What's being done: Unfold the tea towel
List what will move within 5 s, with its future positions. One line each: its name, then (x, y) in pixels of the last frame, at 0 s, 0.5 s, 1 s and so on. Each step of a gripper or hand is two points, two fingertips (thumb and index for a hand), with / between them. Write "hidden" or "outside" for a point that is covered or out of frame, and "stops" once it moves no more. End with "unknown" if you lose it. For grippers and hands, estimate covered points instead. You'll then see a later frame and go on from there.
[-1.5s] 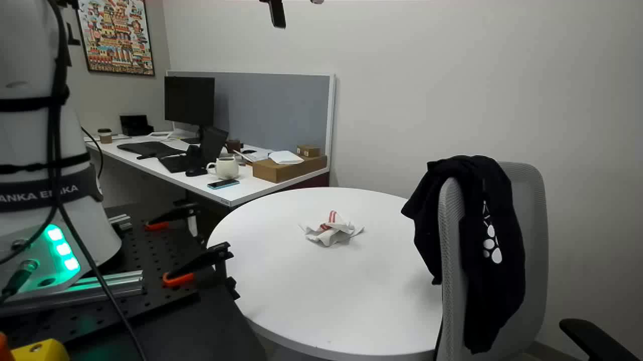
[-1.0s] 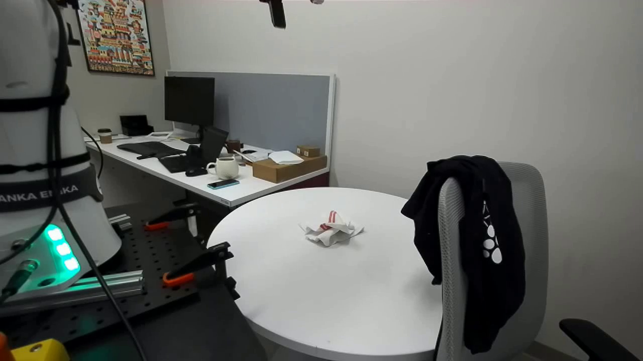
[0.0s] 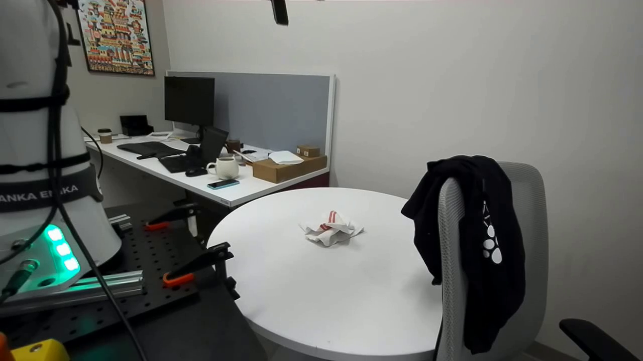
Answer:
gripper: outside/(287, 24) outside (380, 20)/(347, 32) (402, 64)/(372, 70) (408, 109)/(379, 109) (408, 107)/(379, 108) (408, 107)/(379, 108) (408, 107)/(379, 108) (388, 134)/(360, 131) (371, 170)/(348, 165) (366, 198)/(349, 190)

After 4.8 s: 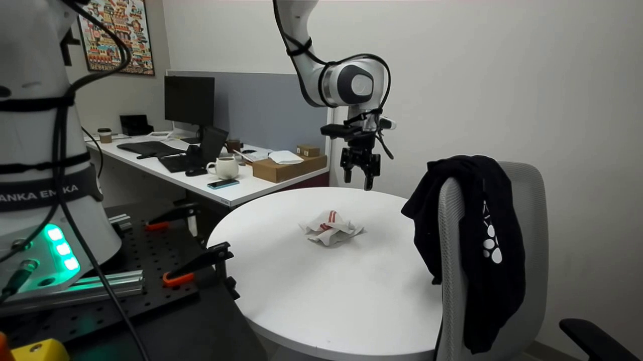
white tea towel with red stripes: (332, 230) (332, 230) (332, 230) (332, 230) (332, 230) (332, 229) (348, 215) (373, 196) (402, 176) (429, 155) (437, 143)
human hand on the left: outside outside outside (101, 164)/(110, 157) (131, 170)/(141, 161) (137, 169)/(146, 161) (137, 167)/(146, 161) (137, 165)/(145, 161) (136, 159)/(143, 156) (131, 155)/(138, 153) (136, 152)/(143, 151)
human hand on the right: outside outside outside (142, 181)/(151, 176) (176, 179)/(189, 177) (181, 179)/(193, 178) (181, 178)/(193, 178) (181, 178)/(193, 178) (181, 178)/(193, 178) (181, 178)/(192, 178) (180, 173)/(191, 174)
gripper: (368, 189)/(348, 182) (361, 207)/(347, 198) (352, 221)/(340, 210) (348, 226)/(337, 216) (340, 227)/(335, 222) (340, 225)/(339, 224) (365, 192)/(364, 191) (401, 140)/(400, 140) (432, 101)/(430, 101) (454, 59)/(451, 59) (461, 24)/(459, 25)

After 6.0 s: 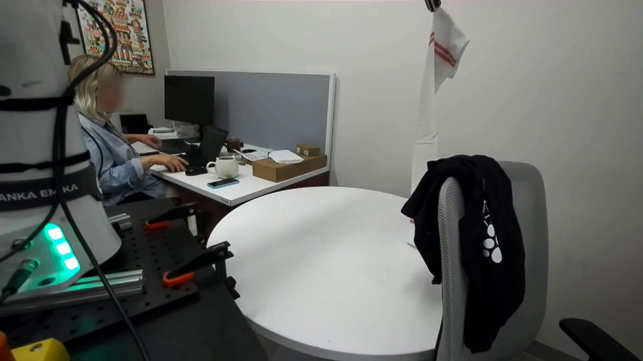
white tea towel with red stripes: (432, 128) (371, 168) (350, 182) (336, 186) (322, 190) (310, 193) (306, 195) (304, 210) (302, 223) stops
human hand on the left: (154, 145)/(161, 147) (162, 152)/(172, 153) (175, 155)/(189, 152) stops
human hand on the right: (176, 161)/(188, 163) (167, 161)/(177, 164) (188, 166)/(200, 167) stops
gripper: (437, 8)/(435, 9) (366, 75)/(364, 75) (336, 98)/(334, 98) (308, 106)/(305, 106) (289, 110)/(287, 109) (276, 117)/(274, 116) (277, 119)/(275, 118) (264, 120)/(262, 118) (264, 117)/(253, 110) (285, 112)/(264, 105) (317, 121)/(291, 116)

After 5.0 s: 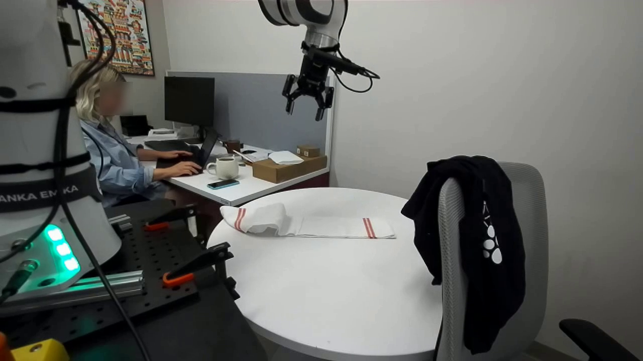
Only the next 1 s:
gripper: (317, 121)/(291, 116) (335, 138)/(306, 135) (344, 154)/(314, 149)

